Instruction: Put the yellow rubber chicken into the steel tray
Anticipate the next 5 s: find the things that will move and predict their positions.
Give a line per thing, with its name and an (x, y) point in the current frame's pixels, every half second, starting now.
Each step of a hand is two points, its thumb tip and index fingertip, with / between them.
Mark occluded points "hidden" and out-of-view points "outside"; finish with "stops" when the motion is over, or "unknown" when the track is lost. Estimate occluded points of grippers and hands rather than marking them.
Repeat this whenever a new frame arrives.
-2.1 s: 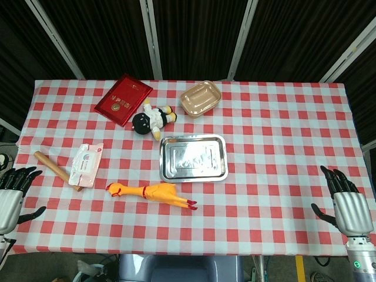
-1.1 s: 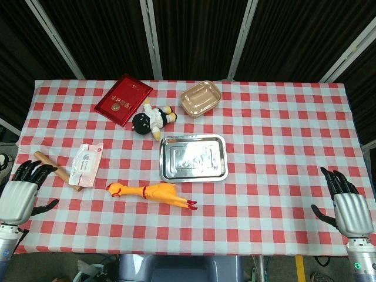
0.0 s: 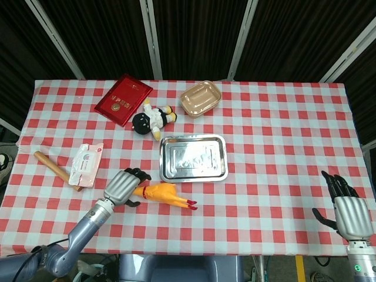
yellow rubber chicken: (153, 193) (153, 193) (153, 193) (152, 193) (151, 183) (161, 173) (178, 167) (195, 168) (204, 173) stops
left robot hand: (140, 203)/(150, 179) (145, 205)/(154, 182) (149, 200)/(154, 184) (149, 199)/(153, 184) (149, 191)/(151, 174) (160, 181)/(164, 164) (178, 175)/(184, 157) (193, 176)/(200, 158) (202, 182)/(210, 164) stops
right robot hand: (313, 209)/(322, 172) (315, 210)/(325, 173) (319, 213)/(329, 175) (317, 213)/(328, 175) (311, 210)/(319, 172) (283, 209)/(284, 170) (248, 209)/(242, 167) (235, 199)/(229, 160) (225, 192)/(222, 158) (224, 187)/(222, 162) (224, 183)/(222, 160)

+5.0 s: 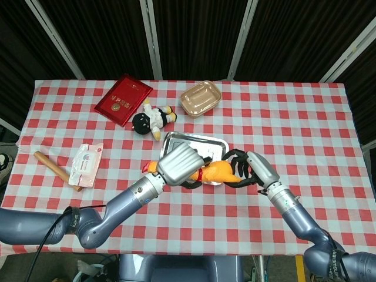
yellow rubber chicken: (203, 173) (204, 173) (206, 172) (206, 172) (206, 171) (204, 170) (195, 162) (190, 155) (194, 155) (190, 157) (189, 159)
left robot hand: (201, 183)/(208, 164) (202, 182)/(208, 163) (203, 180)/(209, 162) (204, 182)/(210, 164) (204, 182)/(210, 163) (202, 179)/(208, 161) (194, 170)/(198, 153) (190, 162)/(192, 146) (194, 163)/(196, 146) (185, 164)/(194, 131) (158, 157)/(163, 120)
right robot hand: (224, 183)/(222, 160) (224, 186)/(222, 161) (224, 188)/(220, 159) (225, 181)/(222, 159) (226, 180)/(224, 159) (229, 191)/(226, 147) (253, 178)/(257, 132) (261, 175)/(268, 130) (264, 173)/(272, 129) (265, 173)/(273, 129) (273, 170)/(282, 125)

